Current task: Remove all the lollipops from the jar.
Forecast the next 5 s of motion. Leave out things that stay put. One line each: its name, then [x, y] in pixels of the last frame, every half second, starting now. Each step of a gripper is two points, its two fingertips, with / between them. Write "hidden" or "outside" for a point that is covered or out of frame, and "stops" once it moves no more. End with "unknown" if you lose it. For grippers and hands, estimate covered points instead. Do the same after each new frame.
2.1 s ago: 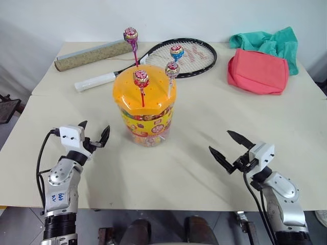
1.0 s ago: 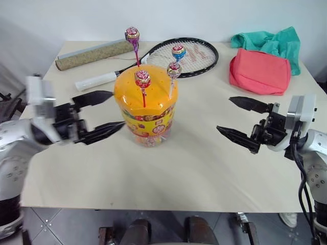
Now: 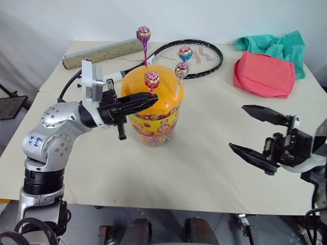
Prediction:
red lollipop: [152, 85] [86, 116] [30, 152] [59, 152] [78, 155] [72, 159] [75, 157] [77, 156] [79, 155] [77, 155] [75, 156]
purple lollipop: [144, 40] [143, 42] [142, 42] [136, 43] [143, 42] [131, 41] [131, 47] [109, 84] [88, 121] [93, 134] [123, 124]
silver-white lollipop: [181, 76] [181, 77] [180, 77] [176, 77] [181, 76] [172, 76] [176, 75] [179, 75] [181, 75] [179, 75] [177, 75]
blue lollipop: [184, 58] [184, 59] [183, 60] [178, 59] [184, 59] [175, 58] [179, 57] [182, 57] [186, 57] [183, 57] [180, 56]
left gripper: [157, 95]/[158, 99] [94, 124]/[95, 127] [35, 157]/[38, 158] [40, 153]/[55, 152] outside [128, 39]/[140, 58] [141, 48]/[146, 57] [118, 86]/[122, 92] [96, 124]/[98, 127] [78, 134]/[83, 139] [53, 115]/[67, 128]
right gripper: [242, 107]/[229, 144] [231, 109]/[221, 147] [234, 110]/[225, 147] [236, 128]/[230, 163] [286, 88]/[265, 120] [287, 90]/[265, 121] [281, 93]/[258, 125] [265, 99]/[247, 130] [249, 105]/[236, 136] [243, 108]/[233, 139] [246, 102]/[236, 132]

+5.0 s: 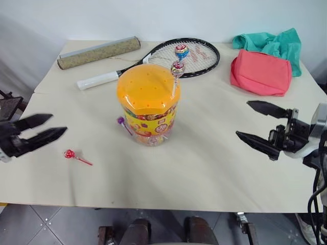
red lollipop: [75, 156] [71, 158] [67, 161] [67, 161] [68, 160] [68, 160] [67, 161] [69, 160] [71, 159] [72, 159] [70, 160]
silver-white lollipop: [177, 75] [172, 75] [168, 75] [167, 76] [167, 76] [167, 77] [169, 75] [202, 55] [252, 69] [254, 128] [246, 123]
blue lollipop: [180, 56] [176, 56] [171, 56] [172, 58] [172, 57] [172, 57] [172, 57] [175, 56] [178, 57] [178, 57] [174, 56]
left gripper: [53, 115]/[67, 128] [64, 96]/[73, 122] [74, 102]/[83, 129] [77, 100]/[86, 130] [78, 97]/[88, 127] [79, 95]/[89, 124] [78, 93]/[89, 123] [79, 92]/[90, 123] [91, 106]/[98, 138] [101, 121]/[105, 154] [81, 105]/[92, 133]
right gripper: [246, 102]/[236, 132] [193, 82]/[183, 108] [171, 83]/[167, 93] [168, 83]/[167, 87] [166, 86]/[164, 90] [164, 88]/[163, 93] [170, 79]/[168, 90] [186, 60]/[185, 63] [238, 73]/[236, 77] [254, 124]/[250, 131] [246, 88]/[234, 108]

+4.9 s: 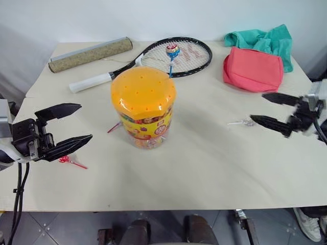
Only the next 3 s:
silver-white lollipop: [245, 122] [251, 127] [246, 125] stops
blue lollipop: [172, 56] [180, 57] [174, 56] [209, 18] [251, 117] [254, 139] [252, 139]
left gripper: [82, 106]/[92, 135] [76, 99]/[89, 126] [76, 97]/[90, 126] [92, 92]/[103, 125] [100, 112]/[107, 146] [89, 122]/[98, 151] [71, 131]/[84, 154]
right gripper: [262, 95]/[249, 116] [184, 60]/[173, 77] [168, 65]/[165, 70] [198, 28]/[197, 32] [250, 122]/[249, 124] [265, 125]/[259, 135] [276, 101]/[262, 122]

